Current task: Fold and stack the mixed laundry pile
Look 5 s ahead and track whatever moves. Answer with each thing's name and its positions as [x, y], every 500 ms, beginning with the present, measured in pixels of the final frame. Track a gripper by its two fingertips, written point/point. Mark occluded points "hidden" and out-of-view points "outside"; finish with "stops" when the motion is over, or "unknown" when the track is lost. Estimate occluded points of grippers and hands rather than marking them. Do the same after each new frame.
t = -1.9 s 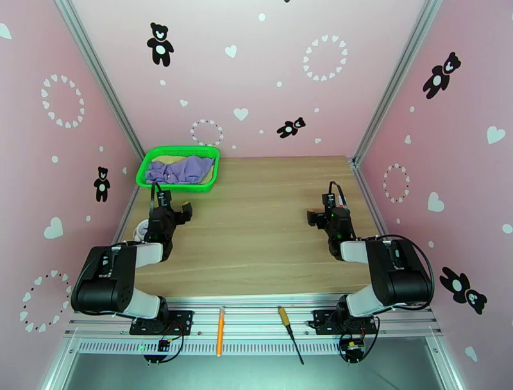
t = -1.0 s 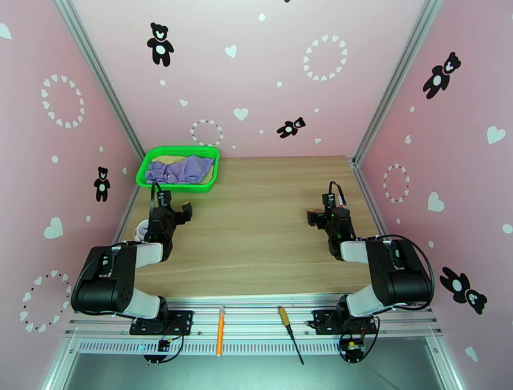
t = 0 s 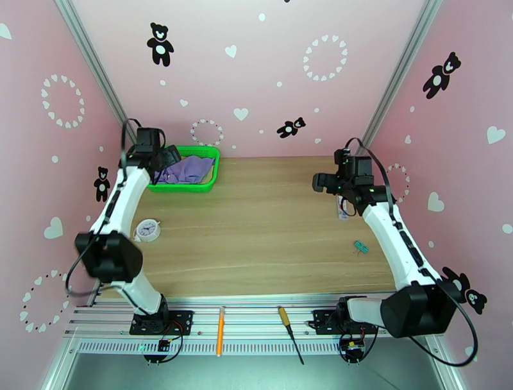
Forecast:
purple T-shirt: [180, 171] [180, 171] [180, 171] [178, 158] [191, 163] [208, 174] [216, 185] [217, 199] [224, 217] [225, 221] [225, 221]
left gripper: [160, 164]/[176, 159] [164, 174]/[179, 168] [169, 174]/[174, 172] [168, 137]/[171, 136] [184, 130]/[186, 130] [204, 132]/[205, 133] [211, 136]/[213, 138] [202, 146]/[207, 143] [205, 166]/[212, 162] [209, 200]/[219, 196] [213, 237]/[227, 232]
right gripper: [315, 181]/[315, 182] [309, 189]/[309, 190] [309, 191]/[309, 192] [313, 188]/[313, 189] [278, 192]/[284, 185] [234, 199]/[248, 181] [207, 184]/[224, 167] [229, 176]/[231, 166] [246, 199]/[248, 195] [253, 212]/[255, 211] [258, 221]/[259, 222]

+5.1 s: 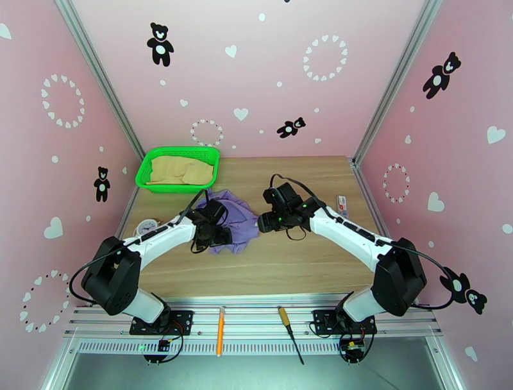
purple T-shirt: [225, 221] [224, 219] [216, 211] [201, 206] [196, 213] [193, 218] [193, 217] [191, 207] [198, 205] [199, 212] [240, 221]
left gripper: [213, 244]/[228, 239] [217, 239]/[220, 239] [206, 207]/[209, 207] [188, 191]/[191, 192] [176, 201]/[178, 202] [175, 209]/[177, 209] [174, 209]/[176, 209] [159, 187]/[162, 188] [149, 153]/[152, 154] [172, 144]/[175, 145] [254, 165]/[257, 165]
right gripper: [259, 222]/[260, 225] [259, 222]/[260, 225] [253, 222]/[254, 223] [224, 213]/[230, 207] [211, 209]/[220, 200] [202, 234]/[213, 220] [208, 221]/[209, 218] [218, 209]/[220, 206] [219, 208]/[220, 206] [222, 226]/[223, 224] [280, 214]/[282, 212]

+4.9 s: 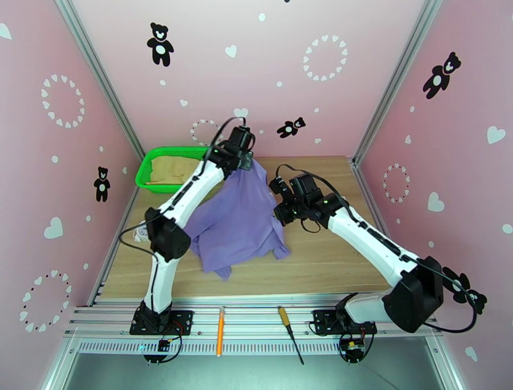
purple T-shirt: [237, 221] [252, 222] [255, 224] [257, 226] [257, 227] [254, 228] [254, 227] [251, 224] stops
left gripper: [248, 163]/[251, 163] [278, 176]/[281, 176] [244, 201]/[251, 199] [211, 225]/[221, 223] [225, 235]/[234, 233] [220, 241]/[223, 240] [218, 237]/[221, 236] [210, 236]/[213, 236] [202, 240]/[206, 239] [195, 263]/[205, 256] [199, 262]/[204, 259]
right gripper: [275, 213]/[277, 212] [301, 216]/[301, 214] [289, 216]/[292, 214] [277, 217]/[282, 214] [272, 227]/[277, 224] [271, 227]/[273, 225] [276, 226]/[278, 225] [286, 230]/[287, 229] [293, 235]/[295, 233] [287, 243]/[291, 240] [286, 243]/[290, 239]

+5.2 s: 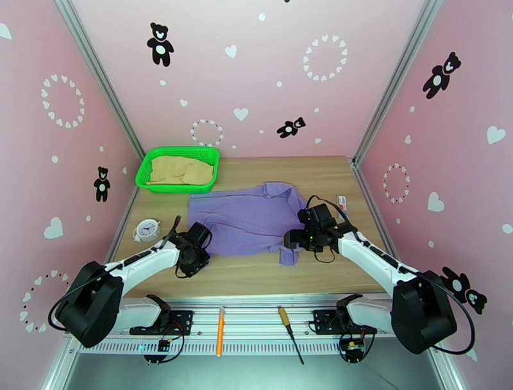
left gripper: [201, 262]/[204, 260] [199, 255]/[201, 253] [196, 248]/[199, 246] [189, 244]/[192, 242] [185, 242]/[188, 240] [181, 238]/[183, 237] [179, 239]/[182, 237] [179, 242]/[181, 241] [180, 244]/[182, 242] [181, 241]/[183, 239] [180, 240]/[184, 237]
right gripper: [285, 242]/[289, 239] [285, 255]/[289, 250] [281, 259]/[285, 254] [271, 260]/[278, 255] [275, 261]/[280, 258] [279, 263]/[280, 261] [278, 259]/[280, 258] [281, 241]/[283, 239] [288, 217]/[289, 215] [291, 204]/[293, 202] [294, 197]/[296, 195]

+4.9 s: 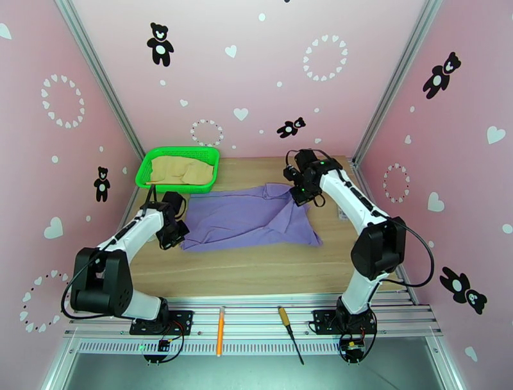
left gripper: [181, 239]/[184, 238] [174, 242]/[184, 234] [170, 234]/[193, 220] [171, 253]/[192, 239] [178, 248]/[191, 239] [184, 242]/[188, 239] [184, 241]/[187, 239] [184, 241]/[186, 239] [182, 241]/[185, 240] stops
right gripper: [293, 198]/[295, 197] [297, 190]/[300, 189] [293, 193]/[298, 189] [288, 198]/[293, 194] [289, 211]/[293, 206] [292, 224]/[296, 218] [296, 233]/[301, 227] [300, 230]/[303, 225] [299, 227]/[302, 224] stops

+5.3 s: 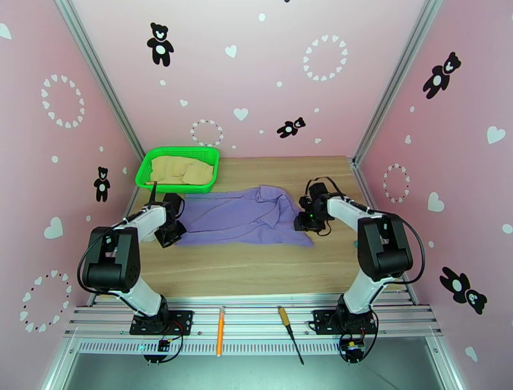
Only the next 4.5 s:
left gripper: [178, 238]/[180, 237] [178, 238]/[180, 237] [178, 237]/[180, 236] [174, 238]/[180, 234] [165, 243]/[180, 234] [173, 242]/[191, 232] [182, 242]/[200, 234] stops
right gripper: [296, 227]/[300, 221] [299, 230]/[302, 227] [303, 235]/[305, 232] [302, 238]/[305, 234] [295, 235]/[299, 228] [280, 237]/[285, 229] [271, 234]/[275, 230] [266, 223]/[269, 220] [268, 216]/[273, 212] [276, 208]/[282, 203]

